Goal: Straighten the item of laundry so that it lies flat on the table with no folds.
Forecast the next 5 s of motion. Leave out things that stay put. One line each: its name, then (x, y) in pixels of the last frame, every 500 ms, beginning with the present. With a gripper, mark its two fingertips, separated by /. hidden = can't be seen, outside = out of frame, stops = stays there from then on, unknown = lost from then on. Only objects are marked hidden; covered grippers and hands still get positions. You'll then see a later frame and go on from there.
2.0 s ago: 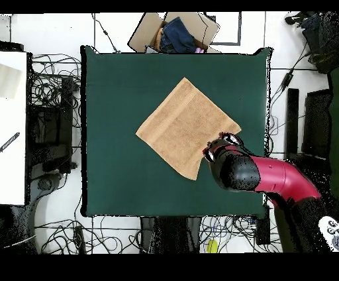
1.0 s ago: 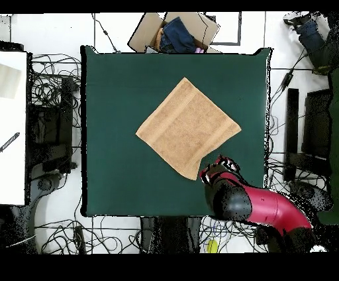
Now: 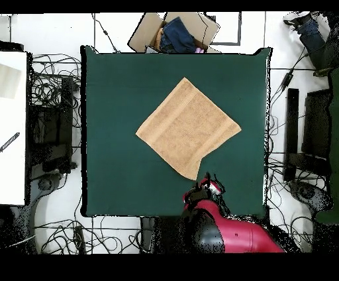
gripper: (198, 182)/(207, 175) (194, 192)/(203, 185) (192, 204)/(201, 197) (180, 192)/(189, 185) (180, 180)/(188, 174) (179, 178)/(187, 172) (176, 178)/(184, 172) (174, 170)/(182, 163) (167, 156)/(175, 150) (168, 155)/(176, 149) (178, 163)/(186, 158)

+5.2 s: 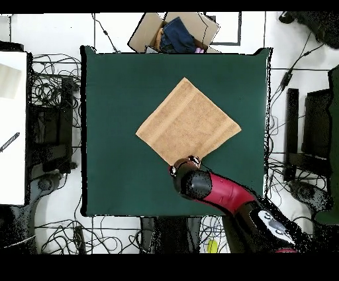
gripper: (177, 165)/(186, 159) (176, 167)/(185, 161) (175, 168)/(182, 162) (169, 169)/(177, 163) (179, 168)/(188, 163) (194, 172)/(202, 168) (193, 175)/(202, 170) (190, 178)/(198, 173) (196, 183)/(205, 178) (202, 192)/(210, 187) (197, 187)/(205, 182)

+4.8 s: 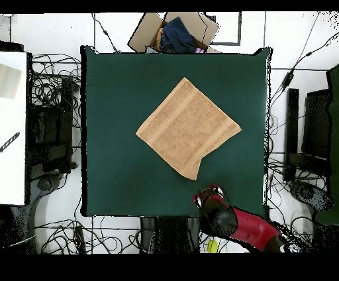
gripper: (201, 191)/(209, 186) (194, 183)/(202, 178) (193, 174)/(201, 169) (191, 168)/(199, 163) (188, 165)/(196, 160) (188, 165)/(196, 160) (188, 165)/(196, 160) (188, 165)/(196, 160) (193, 162)/(193, 162) (189, 164)/(196, 159) (189, 165)/(196, 160)

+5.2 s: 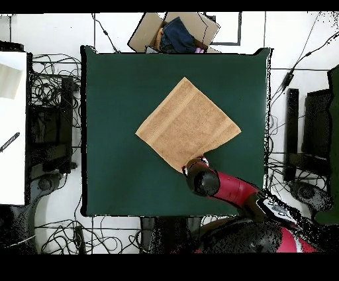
gripper: (189, 165)/(196, 160) (189, 165)/(196, 160) (191, 167)/(198, 162) (192, 170)/(199, 165) (193, 180)/(201, 175) (195, 186)/(203, 180) (191, 181)/(200, 176) (189, 177)/(198, 172) (190, 173)/(198, 168) (190, 165)/(199, 161) (187, 164)/(196, 160)

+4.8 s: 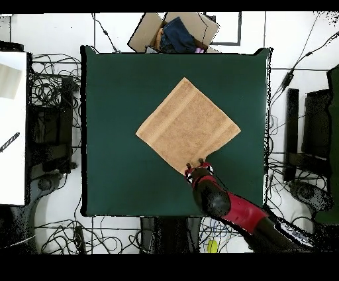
gripper: (189, 164)/(198, 160) (186, 164)/(195, 161) (186, 164)/(194, 160) (184, 160)/(193, 156) (177, 160)/(186, 155) (175, 164)/(183, 159) (174, 168)/(182, 164) (175, 170)/(183, 166) (188, 176)/(196, 172) (203, 183)/(212, 180) (206, 181)/(214, 178)

